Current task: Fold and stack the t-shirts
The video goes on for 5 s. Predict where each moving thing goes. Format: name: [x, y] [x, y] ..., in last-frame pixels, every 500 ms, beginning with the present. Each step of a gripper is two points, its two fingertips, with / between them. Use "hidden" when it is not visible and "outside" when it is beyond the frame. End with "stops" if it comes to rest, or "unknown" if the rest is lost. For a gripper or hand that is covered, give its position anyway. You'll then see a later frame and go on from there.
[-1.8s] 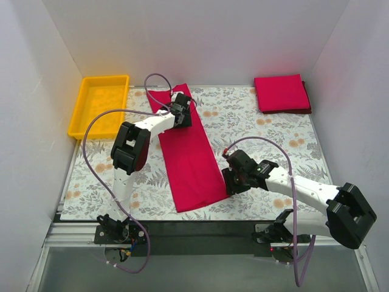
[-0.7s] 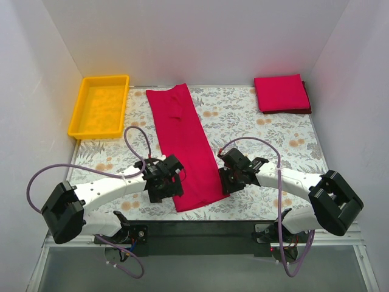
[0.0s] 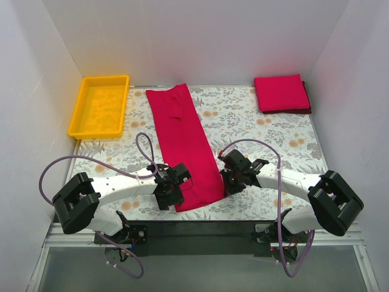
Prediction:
red t-shirt: [185, 148] [185, 148] [186, 152] [185, 151] [182, 139] [182, 136] [182, 135] [182, 135] stops
robot's left gripper: [169, 209]/[179, 205] [175, 209]/[180, 207] [171, 222]/[172, 222] [169, 184]/[170, 183] [158, 153]/[160, 152] [159, 142]/[160, 141] [160, 142]/[161, 142] [160, 142]/[161, 141] [159, 138]/[161, 138] stops
robot's right gripper: [225, 194]/[225, 194] [224, 195]/[224, 195] [224, 214]/[224, 214] [212, 182]/[212, 182] [208, 145]/[208, 145] [208, 137]/[208, 137] [208, 138]/[208, 138] [208, 136]/[208, 136] [207, 133]/[207, 133] [208, 134]/[208, 134] [206, 131]/[206, 131]

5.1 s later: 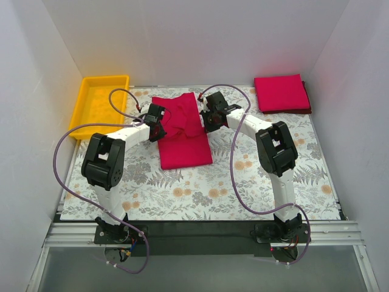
red t-shirt: [182, 132] [181, 131] [181, 131] [181, 131] [181, 132] [179, 139] [178, 147] [177, 149] stops
robot's left gripper: [158, 137]/[159, 137] [158, 138]/[159, 138] [149, 140]/[161, 135] [172, 159]/[174, 158] [173, 163]/[175, 163] [171, 175]/[172, 174] [169, 182]/[170, 181] [168, 184]/[169, 183] [167, 187]/[170, 185] [164, 173]/[169, 170] [155, 189]/[158, 186]
robot's right gripper: [206, 131]/[206, 131] [206, 129]/[206, 129] [207, 129]/[212, 127] [191, 137]/[192, 136] [185, 135]/[186, 134] [186, 125]/[187, 125] [179, 159]/[180, 158] [178, 152]/[180, 151] [181, 123]/[183, 122] [192, 150]/[195, 149] [201, 178]/[203, 178]

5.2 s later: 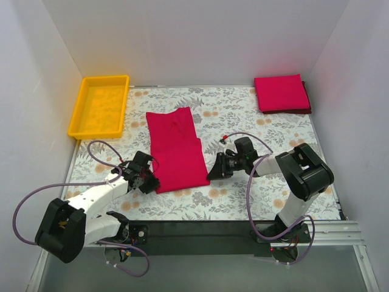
red t-shirt: [177, 151] [176, 151] [177, 150] [185, 150] [204, 149] stops
robot's left gripper: [156, 189]/[159, 186] [154, 172]/[162, 165] [151, 154]/[156, 148] [166, 152]/[170, 148] [153, 153]/[166, 142] [140, 161]/[156, 151] [167, 192]/[183, 185] [171, 191]/[187, 184] stops
robot's right gripper: [207, 177]/[209, 177] [205, 159]/[207, 159] [188, 139]/[190, 140] [202, 140]/[204, 141] [219, 135]/[222, 136] [239, 153]/[252, 153] [236, 182]/[246, 182] [231, 186]/[239, 185] [229, 184]/[238, 184] stops

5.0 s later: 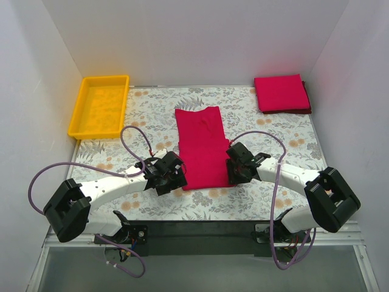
red t-shirt: [204, 149] [204, 149] [202, 148] [202, 148] [202, 148] [200, 156] [203, 179] [202, 165] [200, 161] [201, 156] [200, 154]
robot's left gripper: [170, 191]/[185, 185] [169, 192]/[186, 186] [176, 189]/[189, 185] [172, 190]/[184, 186] [177, 188]/[184, 186] [178, 198]/[180, 197] [182, 214]/[184, 214] [176, 175]/[177, 174] [171, 157]/[173, 156] [171, 144]/[173, 143] [171, 142]/[173, 142]
robot's right gripper: [230, 184]/[237, 183] [230, 184]/[230, 184] [228, 184]/[228, 184] [227, 184]/[227, 184] [226, 184]/[226, 184] [225, 194]/[225, 194] [236, 208]/[236, 208] [231, 168]/[231, 168] [224, 148]/[224, 148] [222, 136]/[222, 136] [219, 134]/[219, 134]

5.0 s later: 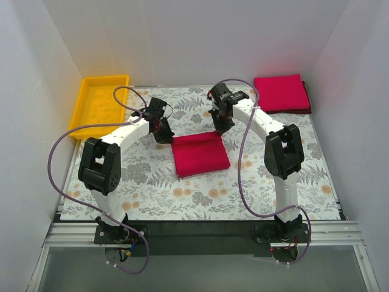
robot's left gripper: [172, 142]/[173, 142] [170, 141]/[173, 140] [162, 136]/[175, 130] [181, 137]/[185, 135] [177, 134]/[179, 132] [187, 128]/[194, 123] [190, 166]/[191, 165] [182, 166]/[184, 164] [181, 167]/[182, 166] [177, 174]/[178, 173] [175, 176]/[176, 176]
robot's right gripper: [220, 134]/[220, 134] [218, 134]/[219, 134] [220, 128]/[227, 126] [212, 129]/[216, 128] [212, 127]/[215, 128] [213, 132]/[215, 132] [206, 159]/[206, 159] [210, 152]/[210, 153] [193, 166]/[193, 166] [196, 173]/[196, 173] [210, 171]/[210, 171]

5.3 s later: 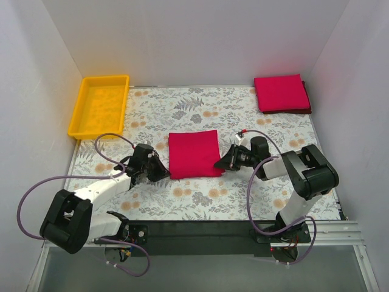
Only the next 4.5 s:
red t-shirt: [195, 155] [195, 155] [195, 155] [195, 155] [195, 155] [195, 155] [195, 156] [196, 157] [197, 157] [208, 140]
robot's left gripper: [170, 175]/[171, 174] [167, 175]/[169, 174] [164, 160]/[176, 158] [207, 169]/[218, 176] [217, 171]/[224, 179] [220, 172]/[221, 173] [219, 174]/[220, 175] [222, 172]/[223, 173] [224, 172]/[228, 175] [190, 141]/[208, 142]
robot's right gripper: [214, 164]/[214, 164] [213, 154]/[213, 154] [228, 145]/[234, 145] [248, 161]/[266, 164] [249, 173]/[267, 176] [242, 171]/[257, 176] [227, 162]/[238, 170] [208, 160]/[216, 166] [211, 165]/[211, 165] [226, 143]/[226, 143]

